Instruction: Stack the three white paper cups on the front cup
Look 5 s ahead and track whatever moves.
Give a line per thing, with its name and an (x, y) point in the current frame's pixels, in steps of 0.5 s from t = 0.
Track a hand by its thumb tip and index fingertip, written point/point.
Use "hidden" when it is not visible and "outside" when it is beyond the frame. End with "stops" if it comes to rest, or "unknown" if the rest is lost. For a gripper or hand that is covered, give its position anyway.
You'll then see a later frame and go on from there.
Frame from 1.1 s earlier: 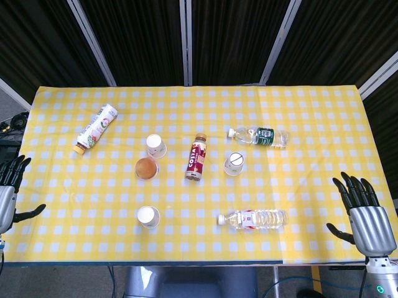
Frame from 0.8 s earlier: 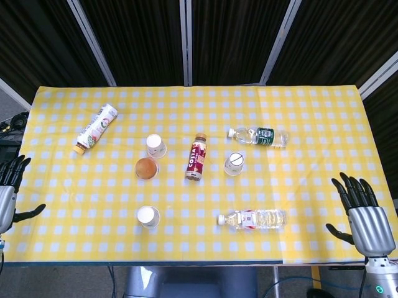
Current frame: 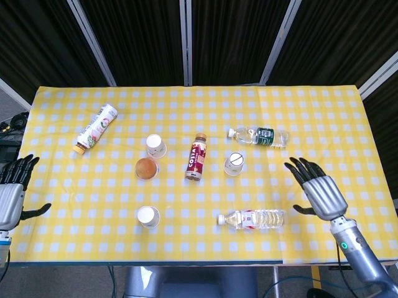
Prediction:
white paper cup with black line: (234, 164) (234, 164) (234, 164) (234, 163) (229, 161) (201, 184) (161, 201) (146, 213) (146, 215) stops
left robot hand: (50, 204)/(39, 158) (47, 202)/(34, 155) (45, 201)/(32, 155) (45, 200)/(33, 155) (48, 201)/(36, 155) (47, 200)/(34, 154) (42, 199)/(27, 153) stops
right robot hand: (294, 206)/(285, 163) (253, 185)/(242, 144) (240, 178)/(229, 142) (238, 169)/(230, 150) (235, 167)/(226, 149) (209, 189)/(194, 174) (170, 204)/(150, 191) (154, 216)/(133, 203) (150, 219)/(128, 207) (149, 217)/(124, 202) (176, 196)/(152, 179)

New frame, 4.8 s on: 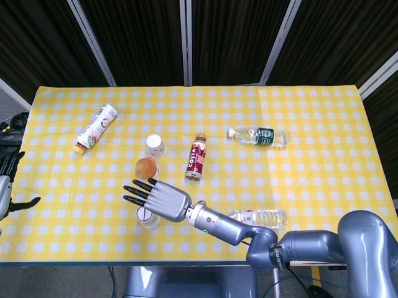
white paper cup: (156, 146) (156, 146) (156, 146) (156, 146) (156, 146) (156, 146) (155, 143) (152, 142) (146, 159) (138, 198) (139, 211)
left robot hand: (40, 198)/(25, 152) (45, 199)/(32, 153) (67, 192)/(60, 148) (111, 168)/(120, 125) (145, 157)/(158, 124) (152, 153)/(163, 128) (151, 149)/(158, 130) (148, 149)/(153, 133) (139, 168)/(147, 151) (129, 206)/(142, 191) (130, 219)/(144, 204)
right robot hand: (151, 214)/(123, 197) (214, 186)/(194, 164) (293, 196)/(286, 153) (310, 209)/(315, 163) (315, 206)/(322, 161) (315, 207)/(322, 161) (315, 206)/(322, 161) (316, 206)/(323, 161) (316, 209)/(320, 163) (313, 214)/(312, 170) (313, 215)/(311, 171)

